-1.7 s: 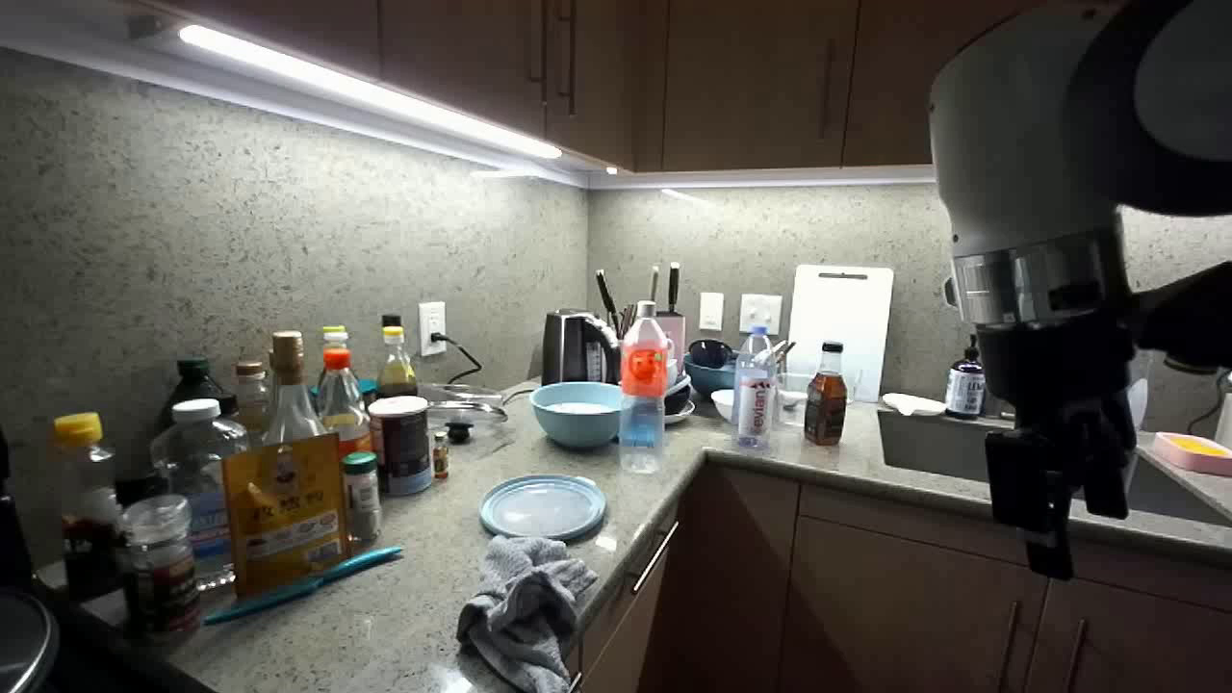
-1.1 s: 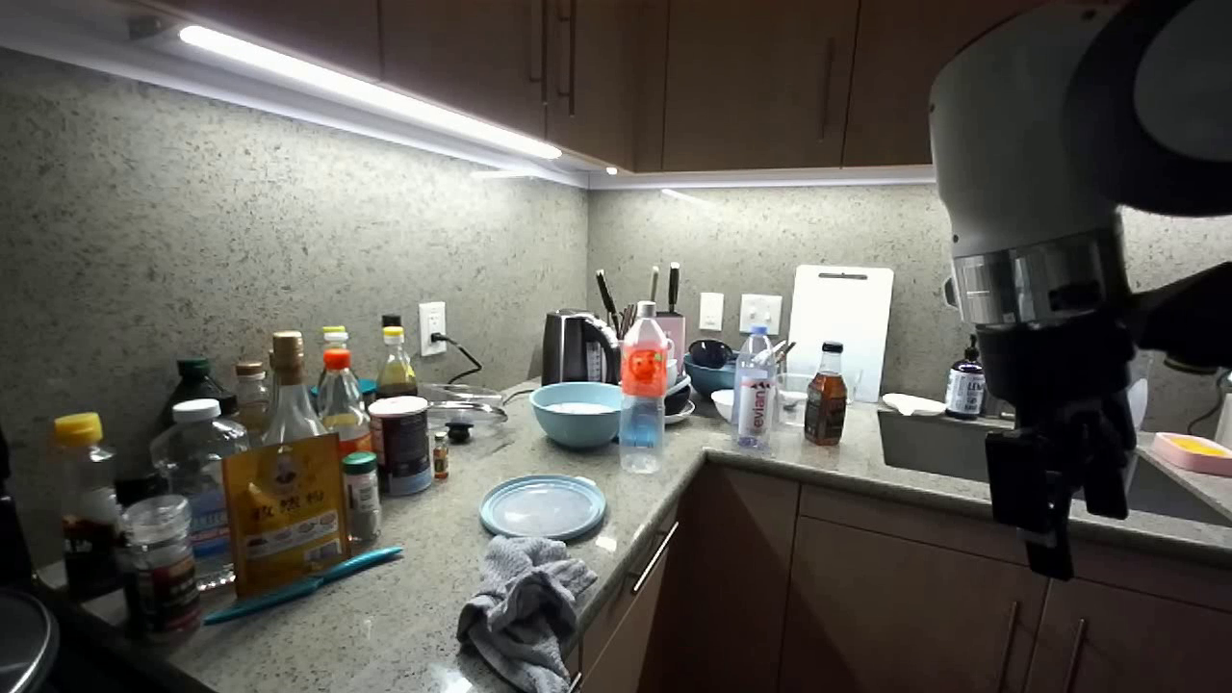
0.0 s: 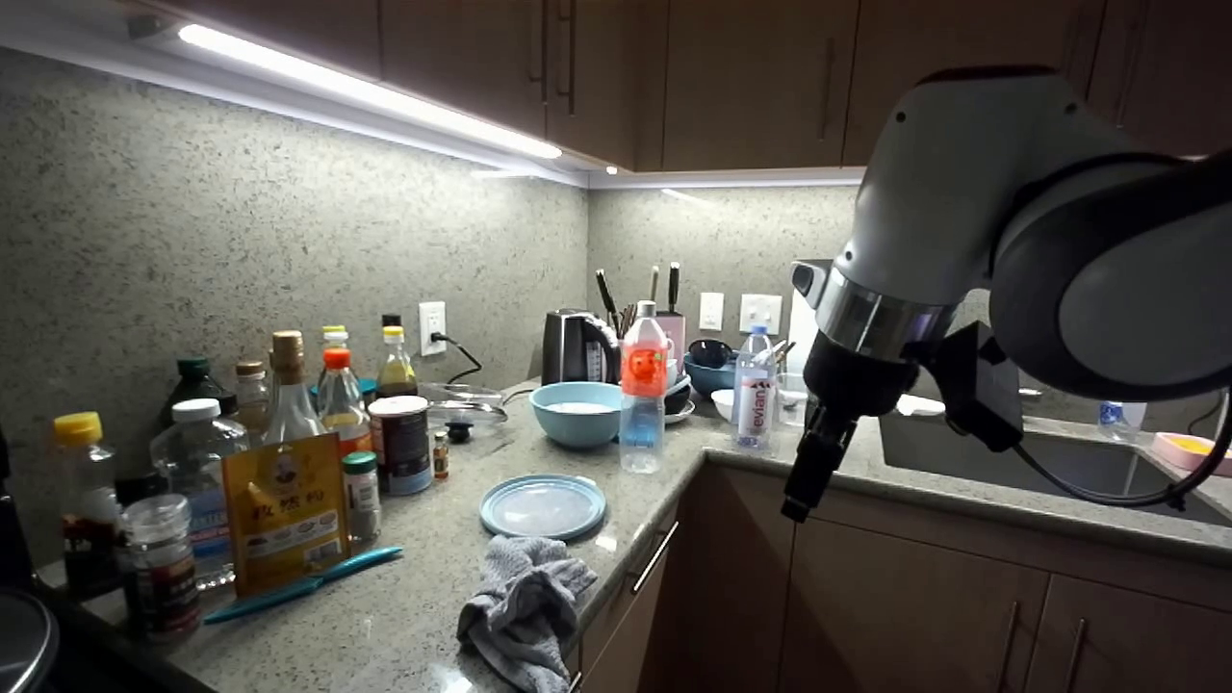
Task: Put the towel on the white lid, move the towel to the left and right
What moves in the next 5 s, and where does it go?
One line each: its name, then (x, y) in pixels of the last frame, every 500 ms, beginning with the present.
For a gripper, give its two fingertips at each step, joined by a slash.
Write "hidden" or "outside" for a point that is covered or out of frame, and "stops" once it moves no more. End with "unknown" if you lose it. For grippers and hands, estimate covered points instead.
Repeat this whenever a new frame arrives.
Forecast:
gripper: (818, 458)/(793, 513) (809, 456)/(785, 511) (697, 470)/(673, 524) (604, 510)/(586, 569) (594, 510)/(575, 571) (522, 556)/(492, 622) (504, 569)/(474, 638) (483, 563)/(458, 616) (491, 557)/(461, 623) (545, 531)/(522, 594) (551, 536)/(526, 600)

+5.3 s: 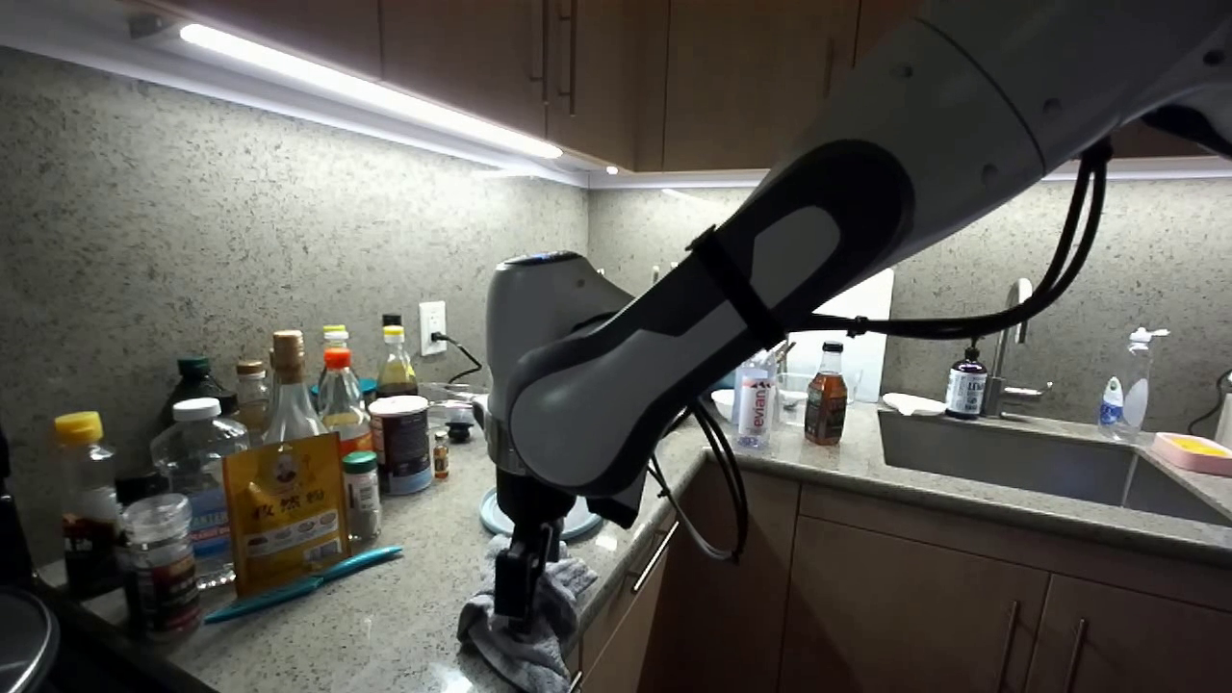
grey towel: (526, 608) (524, 608) (522, 583) (522, 531) (521, 494) (534, 504) (522, 548) (530, 537) (538, 507) stops
gripper: (550, 561)/(523, 625) (518, 582)/(498, 620) (506, 553)/(502, 562) (494, 466)/(490, 474) (518, 399)/(514, 406) (534, 417)/(530, 425) (518, 515)/(513, 522) (535, 502)/(530, 508) (542, 451)/(537, 457) (553, 465)/(547, 470) (542, 516)/(536, 522)

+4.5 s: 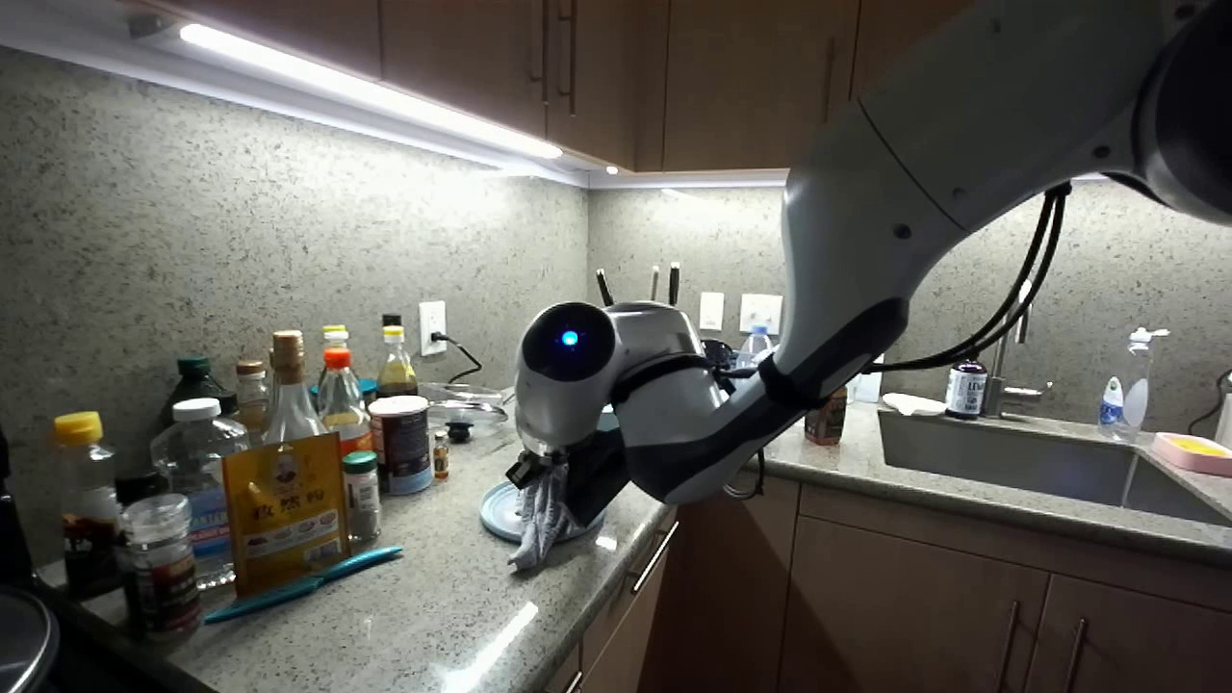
grey towel: (545, 510) (539, 515) (533, 520) (534, 518) (535, 516) (521, 524) (502, 536) (521, 537) (499, 548) (470, 563) (465, 566)
round bluish-white lid: (543, 508) (542, 509) (541, 510) (541, 510) (541, 510) (525, 519) (503, 530) (528, 528) (502, 540) (472, 557) (470, 558)
teal knife: (304, 583) (304, 583) (304, 583) (304, 583) (304, 583) (295, 590) (282, 599) (277, 602) stops
gripper: (552, 461)/(547, 467) (544, 516)/(538, 522) (523, 479)/(516, 484) (543, 456)/(537, 460) (544, 498)/(538, 503) (474, 527)/(467, 531) (463, 546)/(456, 551) (518, 529)/(513, 536) (495, 545)/(490, 551) (450, 569)/(444, 574) (456, 575)/(450, 580)

